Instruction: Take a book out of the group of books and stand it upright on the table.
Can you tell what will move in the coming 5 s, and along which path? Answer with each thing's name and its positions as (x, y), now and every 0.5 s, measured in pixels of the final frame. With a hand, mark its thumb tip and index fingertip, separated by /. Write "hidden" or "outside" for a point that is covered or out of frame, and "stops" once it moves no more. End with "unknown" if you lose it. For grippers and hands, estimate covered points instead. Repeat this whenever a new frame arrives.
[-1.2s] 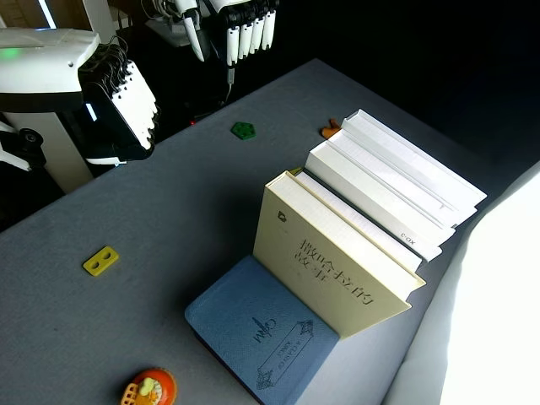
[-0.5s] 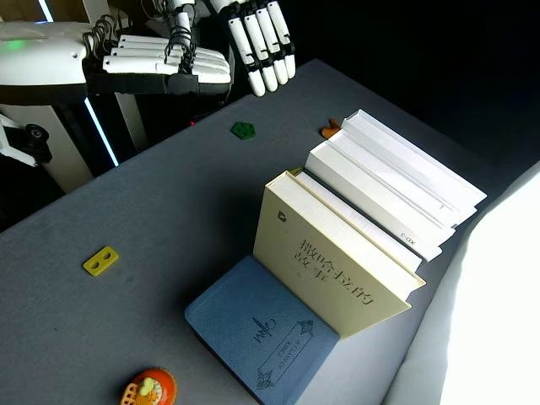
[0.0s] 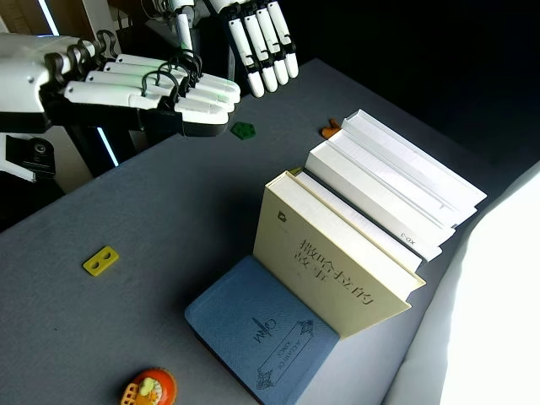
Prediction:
black hardcover book: (337, 246) (337, 246) (337, 246) (337, 246) (337, 246) (333, 239) (312, 216) (291, 193) (277, 183) (271, 196) (272, 216)
left robot hand: (175, 91)/(237, 89) (224, 97)/(292, 86) (267, 111)/(342, 106) (285, 128)/(354, 147) (285, 143)/(340, 182) (273, 138)/(321, 185) (240, 113)/(286, 156) (215, 102)/(255, 135) (202, 112)/(230, 144) (192, 135)/(210, 169) (186, 148)/(204, 185)

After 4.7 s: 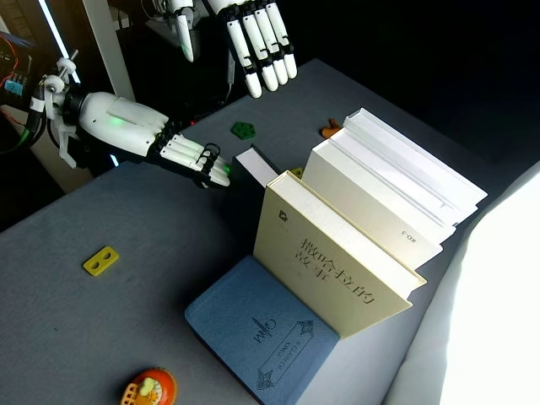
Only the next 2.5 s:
left robot hand: (187, 149)/(205, 186) (186, 148)/(202, 185) (167, 121)/(193, 158) (142, 114)/(175, 151) (118, 115)/(144, 149) (105, 122)/(114, 152)
right robot hand: (191, 61)/(256, 96) (192, 61)/(255, 97) (192, 61)/(254, 97) (192, 60)/(242, 92) (197, 60)/(236, 79) (203, 59)/(236, 65)

